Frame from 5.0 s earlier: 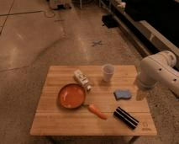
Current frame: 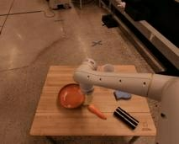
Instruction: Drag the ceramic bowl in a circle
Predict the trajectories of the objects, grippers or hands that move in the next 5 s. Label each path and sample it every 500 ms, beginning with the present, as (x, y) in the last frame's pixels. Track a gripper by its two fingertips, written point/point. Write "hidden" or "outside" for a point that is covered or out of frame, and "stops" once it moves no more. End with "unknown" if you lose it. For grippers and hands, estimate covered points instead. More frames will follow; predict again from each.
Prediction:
robot's right gripper: (89, 105)/(83, 93) (89, 105)/(84, 95) (88, 104)/(84, 98) (87, 107)/(83, 101) (83, 108)/(81, 106) (80, 111)/(79, 108) (78, 112)/(76, 109) (77, 115)/(75, 112) (77, 117)/(74, 113) (79, 115)/(70, 103) (81, 114)/(71, 99)

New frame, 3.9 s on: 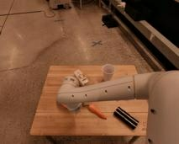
orange ceramic bowl: (72, 96) (72, 96) (72, 96) (72, 96) (72, 96) (72, 96) (71, 97) (70, 98) (69, 100) (68, 101) (67, 101)
robot's right gripper: (77, 117)/(74, 113) (79, 116)/(71, 105) (81, 113)/(70, 99) (82, 114)/(72, 101) (83, 114)/(74, 102) (81, 113)/(75, 104) (79, 112)/(76, 108) (77, 113)/(75, 110) (76, 114)/(74, 110) (76, 114)/(73, 111) (75, 115)/(72, 112)

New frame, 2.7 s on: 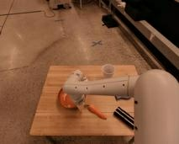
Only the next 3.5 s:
orange ceramic bowl: (72, 96) (70, 97) (69, 99) (68, 100) (68, 101) (67, 101) (67, 102) (66, 103)
robot's right gripper: (81, 113)/(75, 105) (78, 112)/(76, 109) (77, 113)/(74, 110) (77, 114)/(74, 111) (76, 114)/(73, 111) (75, 115)/(72, 112) stops

